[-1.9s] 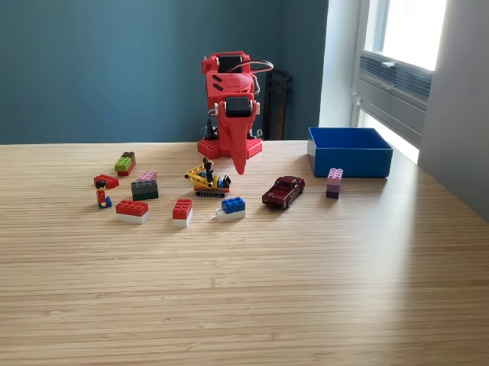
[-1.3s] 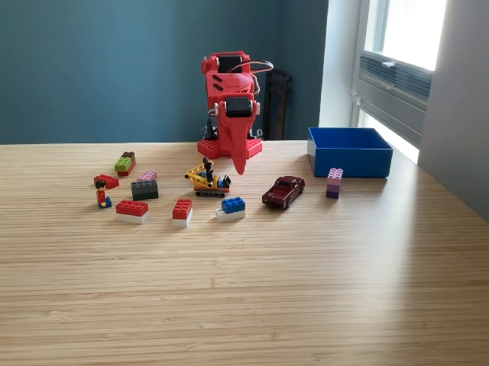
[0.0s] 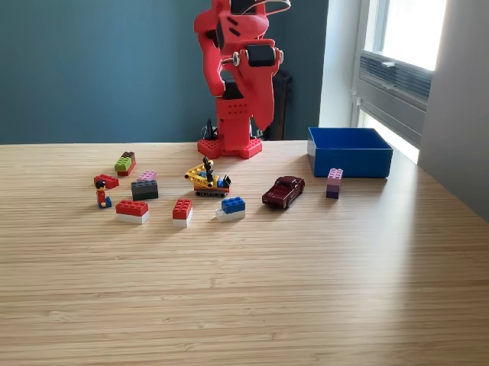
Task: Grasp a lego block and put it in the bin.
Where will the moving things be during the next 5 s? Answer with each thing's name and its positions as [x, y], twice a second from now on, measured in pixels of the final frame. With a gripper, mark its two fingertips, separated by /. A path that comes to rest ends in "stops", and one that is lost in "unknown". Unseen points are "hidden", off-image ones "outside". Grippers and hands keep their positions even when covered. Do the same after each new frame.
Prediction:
pink and purple lego stack: [334, 184] [334, 184] [334, 184] [334, 184] [335, 183] [356, 148] [370, 120] [365, 117] [356, 130] [347, 142] [342, 149]
gripper: [264, 130]/[266, 128] [296, 136]/[321, 132] [314, 171]/[346, 178] [317, 188]/[346, 198] [330, 194]/[337, 196] [341, 172]/[347, 174] [374, 131]/[381, 132] [357, 130]/[364, 132] [346, 133]/[366, 139] [366, 128]/[371, 129] [311, 142]/[311, 142]

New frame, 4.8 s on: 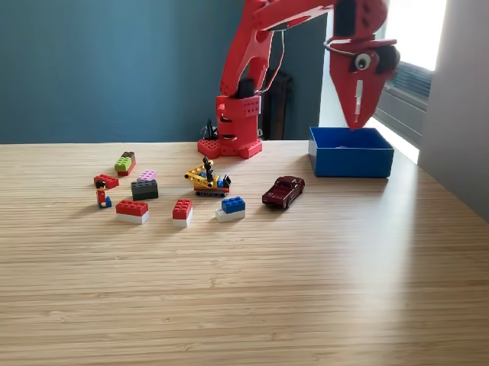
gripper: [354, 131]/[354, 131] [283, 152]/[283, 152] [275, 141]/[275, 141] [243, 148]/[243, 148] [240, 151]/[240, 151] [240, 155]/[240, 155] [239, 159]/[239, 159] [213, 163]/[213, 162] [214, 179]/[223, 184] [216, 208]/[224, 221] [228, 221]/[232, 226]

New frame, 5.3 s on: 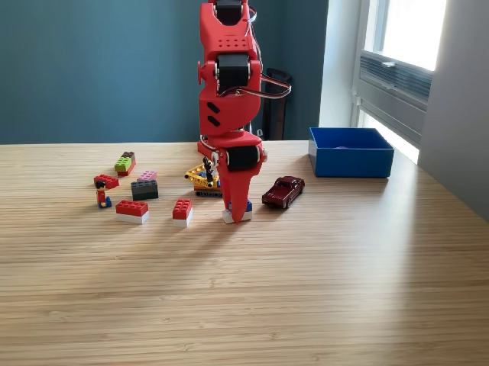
blue and white lego stack: [238, 212] [247, 181] [285, 151] [325, 128] [340, 116] [342, 114] hidden hidden hidden hidden hidden
gripper: [233, 220]/[235, 223] [234, 200]/[236, 204] [272, 152]/[276, 153] [325, 136]/[331, 137] [337, 122]/[344, 122] [338, 122]/[346, 122] [337, 122]/[345, 122] [304, 138]/[304, 138] [255, 154]/[255, 154] [246, 160]/[246, 160] [241, 163]/[241, 163]

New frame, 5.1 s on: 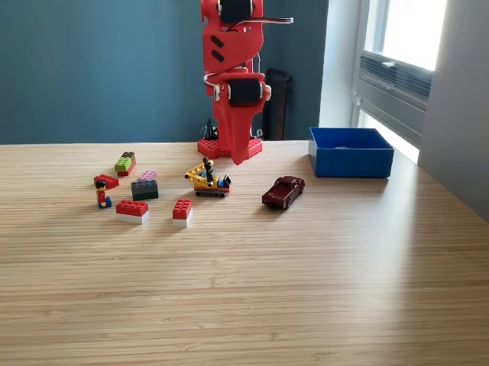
gripper: [239, 165]/[239, 165] [237, 166]/[237, 166] [233, 167]/[233, 167] [175, 165]/[175, 165] [136, 165]/[134, 165] [134, 165]/[131, 166] [130, 165]/[111, 169] [128, 164]/[108, 168] [122, 170]/[103, 174] [127, 179]/[108, 185] [122, 183]/[103, 189]

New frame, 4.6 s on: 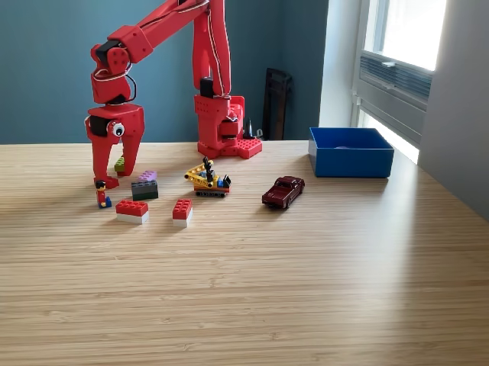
red lego brick: [106, 181] [107, 181] [111, 180] [104, 163] [139, 147] [206, 140] [265, 130] [309, 117] [333, 108] hidden hidden
gripper: [125, 180]/[107, 186] [120, 183]/[101, 190] [120, 183]/[111, 186] [117, 175]/[112, 177] [121, 150]/[115, 152] [197, 149]/[193, 152] [276, 130]/[277, 133] [306, 119]/[310, 121] [338, 110]/[344, 110] [339, 136]/[345, 137] [345, 145]/[366, 151]

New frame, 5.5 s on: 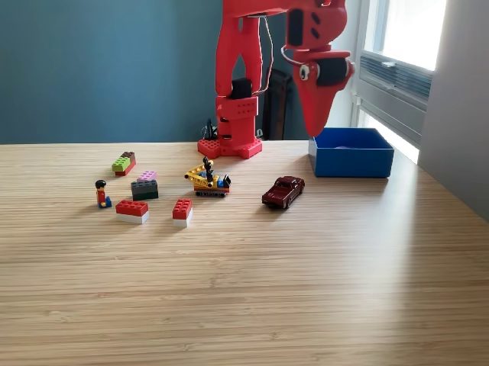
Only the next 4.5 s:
gripper: [314, 138]/[314, 138] [285, 143]/[285, 143] [269, 148]/[269, 148] [214, 157]/[214, 157] [149, 140]/[149, 140] [121, 140]/[121, 140] [120, 143]/[92, 143] [142, 153]/[113, 157] [145, 161]/[120, 163] [130, 165]/[109, 164]

